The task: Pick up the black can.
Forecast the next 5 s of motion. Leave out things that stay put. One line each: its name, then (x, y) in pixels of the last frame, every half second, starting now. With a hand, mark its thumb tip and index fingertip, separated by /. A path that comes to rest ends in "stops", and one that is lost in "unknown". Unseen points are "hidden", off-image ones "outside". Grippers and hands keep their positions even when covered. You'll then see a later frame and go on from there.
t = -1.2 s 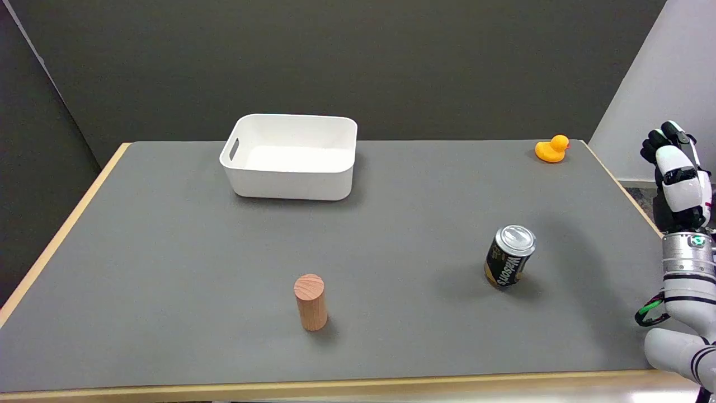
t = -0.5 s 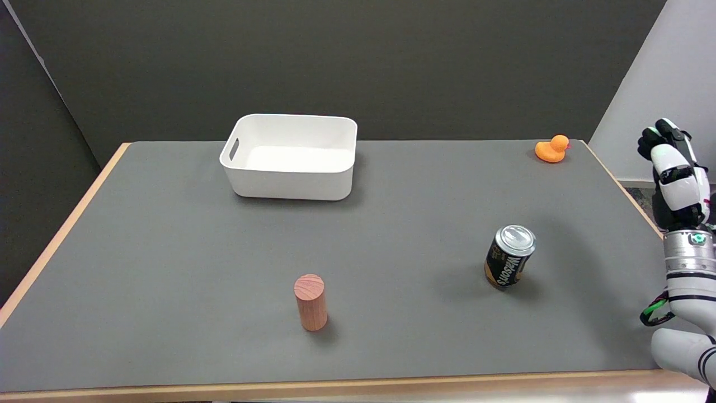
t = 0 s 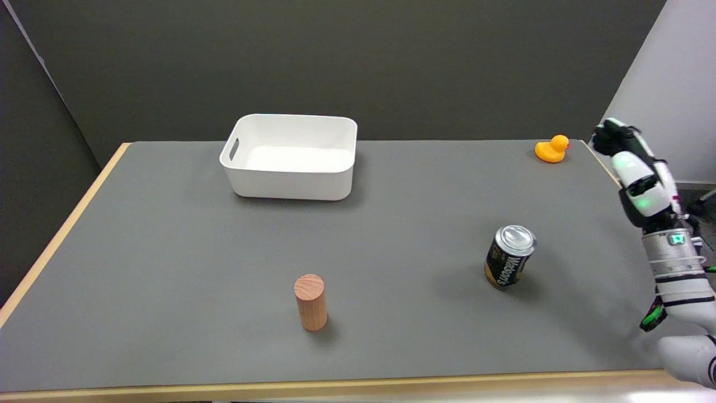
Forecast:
black can: (510, 256) (510, 256) (509, 256) (508, 256) (507, 255) (507, 256) (508, 256) (508, 256) (507, 256) (501, 258) (493, 262)
five-fingered robot hand: (618, 157)/(605, 122) (572, 198)/(536, 150) (555, 210)/(518, 165) (538, 221)/(500, 180) (526, 230)/(488, 193) (533, 228)/(498, 193) (540, 225)/(509, 193) (546, 223)/(513, 193) (545, 225)/(503, 196) (529, 235)/(489, 203) (502, 253)/(477, 210)

